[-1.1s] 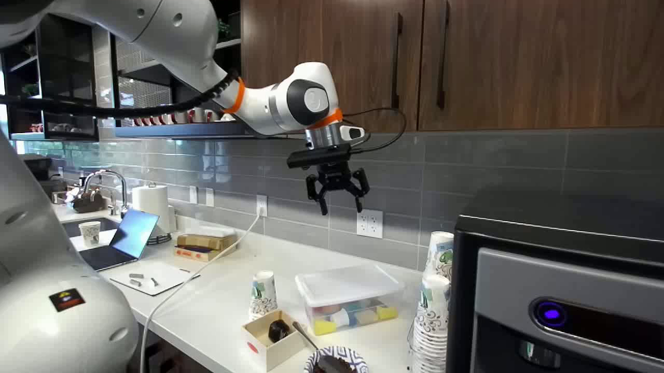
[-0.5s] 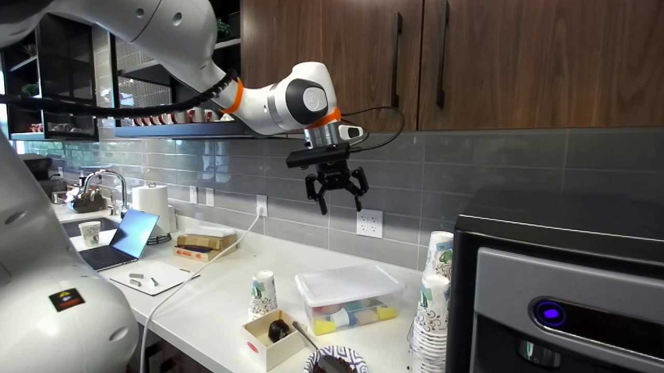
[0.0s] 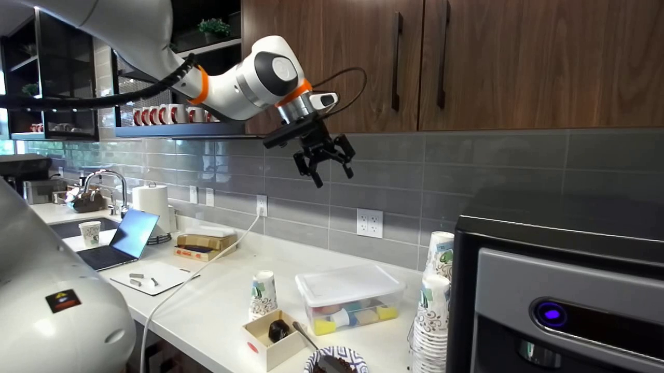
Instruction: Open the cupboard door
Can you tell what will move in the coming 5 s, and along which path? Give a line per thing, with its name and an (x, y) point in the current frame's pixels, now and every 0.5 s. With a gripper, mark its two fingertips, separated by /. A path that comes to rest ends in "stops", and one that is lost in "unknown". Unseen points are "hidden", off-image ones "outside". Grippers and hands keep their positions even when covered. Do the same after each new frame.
brown wooden cupboard door: (332, 66) (332, 66) (332, 66) (332, 66) (332, 66) (332, 66) (331, 66) (326, 66) (321, 65) (311, 64) (307, 64)
gripper: (351, 177)/(322, 187) (354, 127)/(331, 145) (364, 64)/(347, 92) (382, 32)/(368, 65) (402, 34)/(388, 65) (412, 30)/(397, 60) (421, 22)/(405, 52) (415, 20)/(400, 49) (393, 9)/(383, 42) (353, 18)/(353, 56) (307, 13)/(319, 57)

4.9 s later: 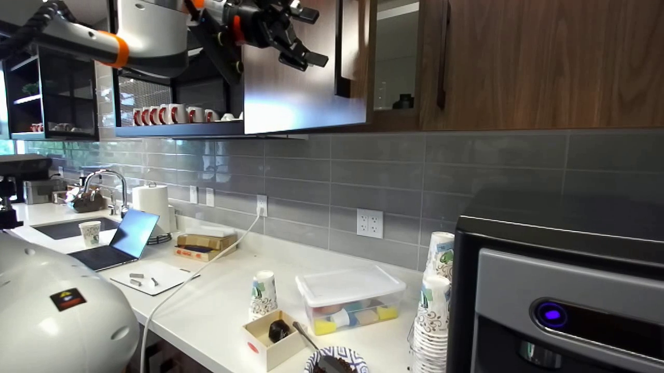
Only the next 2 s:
brown wooden cupboard door: (306, 64) (310, 64) (314, 64) (321, 65) (330, 66)
gripper: (318, 16)/(327, 58) (283, 7)/(304, 54) (283, 12)/(302, 57) (338, 28)/(339, 64) (373, 52)/(360, 78)

